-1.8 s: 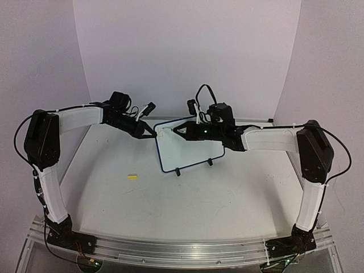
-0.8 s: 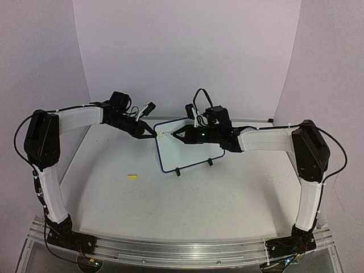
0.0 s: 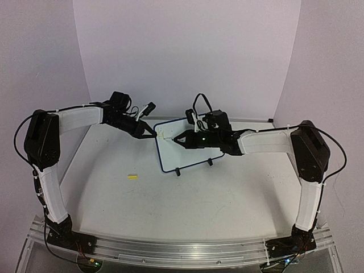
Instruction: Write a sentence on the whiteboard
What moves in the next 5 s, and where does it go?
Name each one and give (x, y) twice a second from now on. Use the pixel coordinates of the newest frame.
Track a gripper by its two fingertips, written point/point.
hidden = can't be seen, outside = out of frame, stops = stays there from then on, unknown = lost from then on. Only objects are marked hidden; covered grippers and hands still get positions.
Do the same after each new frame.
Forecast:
white marker with yellow tip: (175, 139) (174, 137) (175, 135) (175, 133) (177, 132) (178, 136) (178, 138) (181, 133) stops
right gripper: (173, 138)/(173, 141) (173, 136)/(173, 139) (173, 134)/(173, 137) (174, 131)/(174, 134) (175, 130)/(175, 133) (177, 135)/(176, 138) (177, 136)/(177, 139) (180, 132)/(179, 135) stops

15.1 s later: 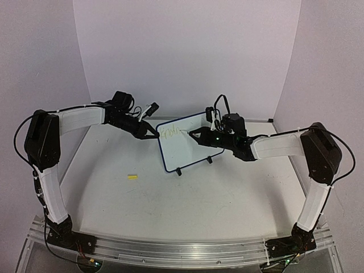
white marker with yellow tip: (190, 133) (191, 132) (192, 131) (190, 131) (190, 133) (191, 135) (194, 133) (196, 129) (195, 128) (193, 128) (193, 132)
right gripper: (189, 131)/(189, 134) (190, 130)/(190, 133) (191, 129)/(190, 132) (189, 129)/(188, 132) (189, 132)/(188, 134) (190, 133)/(190, 136) (193, 132)/(192, 134) (195, 126)/(195, 129) (193, 126)/(193, 129) (192, 126)/(192, 129) (192, 130)/(192, 133)

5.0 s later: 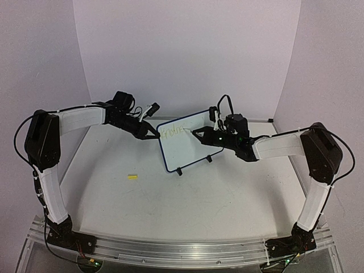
white marker with yellow tip: (193, 132) (195, 133) (195, 134) (195, 135) (198, 125) (198, 124) (197, 125) (197, 126) (197, 128) (198, 131) (198, 131)
right gripper: (192, 130)/(192, 133) (194, 131)/(194, 134) (194, 132)/(194, 135) (193, 133)/(193, 136) (197, 123)/(197, 126) (197, 123)/(196, 125) (196, 123)/(196, 126) (196, 125)/(195, 127) (196, 127)/(195, 130) (197, 130)/(196, 133) (197, 130)/(197, 133)

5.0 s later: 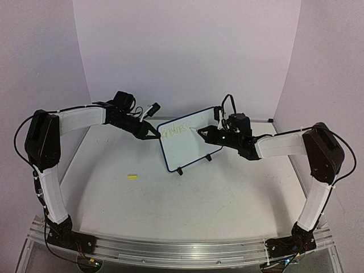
white marker with yellow tip: (198, 131) (197, 134) (202, 127) (207, 125) (212, 123) (217, 122) (220, 124) (220, 126) (218, 128) (211, 128) (204, 127)
left gripper: (160, 134)/(159, 137) (160, 134)/(159, 137) (160, 134)/(159, 137) (160, 135)/(159, 138) (161, 141)/(160, 144) (168, 141)/(166, 144) (167, 142)/(166, 146) (165, 145)/(164, 148) (163, 147)/(161, 151) stops
right gripper: (197, 130)/(197, 133) (196, 132)/(196, 135) (201, 125)/(201, 128) (206, 123)/(205, 126) (211, 121)/(210, 124) (216, 121)/(215, 124) (219, 122)/(218, 125) (219, 124)/(219, 127) (216, 127)/(216, 130) (210, 126)/(209, 129) (203, 125)/(203, 128)

